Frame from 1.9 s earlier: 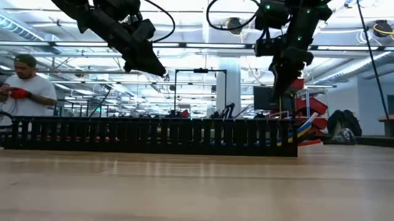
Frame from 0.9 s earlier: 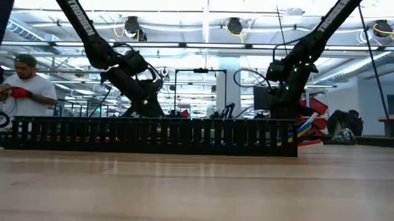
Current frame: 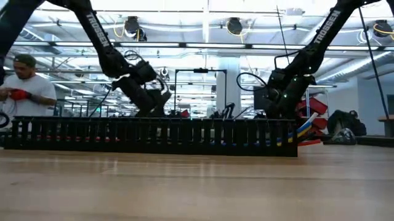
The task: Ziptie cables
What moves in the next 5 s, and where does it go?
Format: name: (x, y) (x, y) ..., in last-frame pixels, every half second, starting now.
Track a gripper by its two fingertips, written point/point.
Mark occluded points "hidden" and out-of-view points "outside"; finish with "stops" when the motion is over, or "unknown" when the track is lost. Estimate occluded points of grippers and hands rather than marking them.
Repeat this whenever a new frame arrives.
long black duct cover: hidden hidden hidden hidden (215, 123) (215, 121) (214, 119) (213, 107) (211, 86) (216, 78) (223, 72)
left gripper: (150, 131)/(166, 127) (151, 135)/(166, 131) (151, 135)/(164, 131) (164, 120)/(172, 117) (177, 105)/(180, 103) (172, 118)/(179, 114) (167, 130)/(175, 125) (176, 118)/(177, 112) (192, 95)/(188, 89) (198, 83)/(193, 78) (205, 76)/(199, 72)
right gripper: (267, 134)/(280, 136) (265, 135)/(275, 137) (266, 134)/(273, 136) (272, 126)/(278, 128) (278, 118)/(283, 120) (279, 114)/(283, 116) (279, 111)/(283, 114) (285, 92)/(289, 96) (293, 58)/(299, 65) (271, 54)/(281, 63) (248, 58)/(260, 70)

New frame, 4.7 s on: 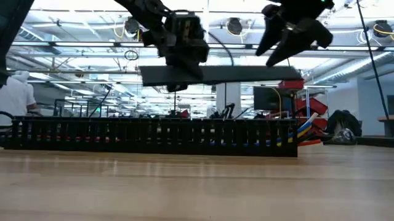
black slotted cable duct: (151, 136) (151, 136) (151, 136) (151, 136) (151, 136) (151, 136) (151, 136) (151, 136) (155, 136) (158, 136) (161, 136)
long black duct cover: (220, 74) (225, 71) (229, 68) (232, 66) (254, 77) (284, 73) (320, 62) (345, 63) (359, 69) stops
bundle of colored cables: (169, 138) (169, 138) (169, 138) (169, 138) (169, 138) (169, 138) (169, 138) (169, 138) (173, 138) (175, 138) (179, 138)
left gripper: (202, 79)/(196, 74) (206, 75)/(201, 70) (211, 71)/(205, 67) (214, 69)/(209, 65) (177, 74)/(172, 71) (169, 45)/(169, 42) (196, 53)/(201, 50) (231, 96)/(236, 93) (263, 128)/(269, 124) (275, 109)/(281, 102) (278, 133)/(278, 126)
right gripper: (257, 55)/(268, 66) (243, 59)/(254, 72) (229, 64)/(240, 79) (230, 66)/(238, 81) (247, 80)/(257, 88) (272, 79)/(285, 83) (311, 72)/(329, 72) (341, 75)/(366, 73) (358, 80)/(387, 78) stops

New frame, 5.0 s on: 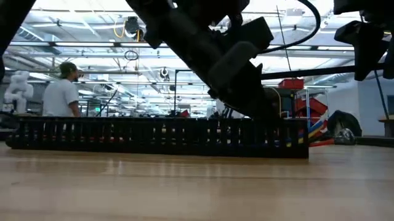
black slotted cable duct: (161, 136) (150, 135) (138, 135) (123, 135) (121, 135) (119, 135) (120, 135) (117, 135) stops
long black duct cover: (360, 69) (361, 68) (359, 72) (345, 89) (332, 101) (329, 107) (331, 105) (337, 92) (345, 92) (350, 101) (348, 93)
bundle of colored cables: (179, 138) (168, 138) (155, 138) (140, 138) (138, 138) (135, 138) (137, 138) (133, 137) stops
left gripper: (278, 133)/(278, 126) (256, 144)/(257, 136) (237, 152)/(237, 145) (228, 153)/(228, 146) (226, 153)/(227, 146) (224, 153)/(224, 146) (225, 153)/(225, 146) (217, 150)/(218, 144) (217, 130)/(221, 124) (228, 109)/(236, 104) (232, 133)/(237, 126)
right gripper: (359, 80)/(388, 79) (361, 80)/(390, 78) (361, 83)/(391, 81) (351, 98)/(380, 98) (330, 110)/(355, 111) (330, 117)/(352, 118) (332, 115)/(354, 116) (335, 104)/(358, 102) (342, 104)/(364, 102) (347, 112)/(371, 111) (344, 107)/(368, 104)

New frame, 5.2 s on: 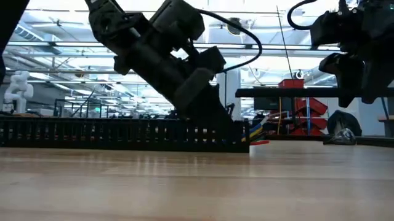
long black duct cover: (348, 93) (330, 94) (324, 122) (320, 113) (319, 119) (319, 125) (318, 130) (318, 133) stops
left gripper: (233, 144)/(236, 138) (227, 144)/(230, 138) stops
right gripper: (344, 107)/(368, 103) (328, 110)/(348, 104) (321, 133)/(337, 134) (316, 124)/(335, 124) (314, 129)/(334, 131) (316, 135)/(336, 138) (307, 128)/(330, 131) (283, 87)/(302, 78) (270, 113)/(284, 112) (273, 133)/(285, 137) (277, 136)/(291, 139)

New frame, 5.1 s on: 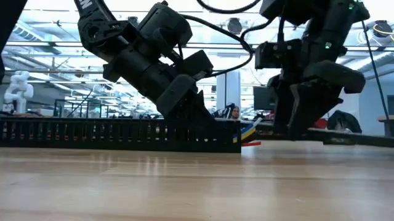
long black duct cover: (320, 134) (320, 134) (321, 134) (323, 115) (321, 120) (320, 128) (318, 130) (315, 120) (315, 121) (315, 124) (314, 132)
right gripper: (278, 136)/(292, 139) (275, 133)/(291, 138) (278, 132)/(293, 138) (274, 115)/(288, 120) (274, 122)/(288, 125) (273, 128)/(288, 132) (272, 128)/(287, 132) (269, 121)/(283, 124) (269, 124)/(284, 127) stops

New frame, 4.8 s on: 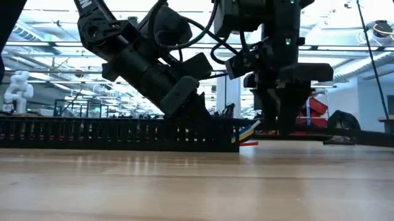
black slotted cable duct: (106, 134) (106, 134) (104, 134) (103, 134) (102, 134) (97, 134) (93, 134) stops
long black duct cover: (314, 131) (314, 132) (313, 133) (313, 133) (311, 127) (303, 124) (301, 124) stops
bundle of colored cables: (121, 137) (121, 137) (120, 137) (118, 137) (118, 137) (112, 137) (108, 137) stops
left gripper: (223, 144)/(226, 138) (223, 144)/(226, 138) (221, 144)/(224, 138) (220, 144)/(223, 138) (219, 144)/(222, 138) (211, 145)/(214, 139) (206, 144)/(210, 138) (206, 144)/(210, 138) (198, 130)/(203, 125) (172, 127)/(180, 123) (155, 146)/(167, 139)
right gripper: (269, 130)/(285, 136) (262, 115)/(281, 116) (244, 102)/(254, 102) (225, 108)/(229, 110) (209, 116)/(214, 118) (198, 117)/(203, 118) (196, 117)/(201, 118) (190, 117)/(195, 118) stops

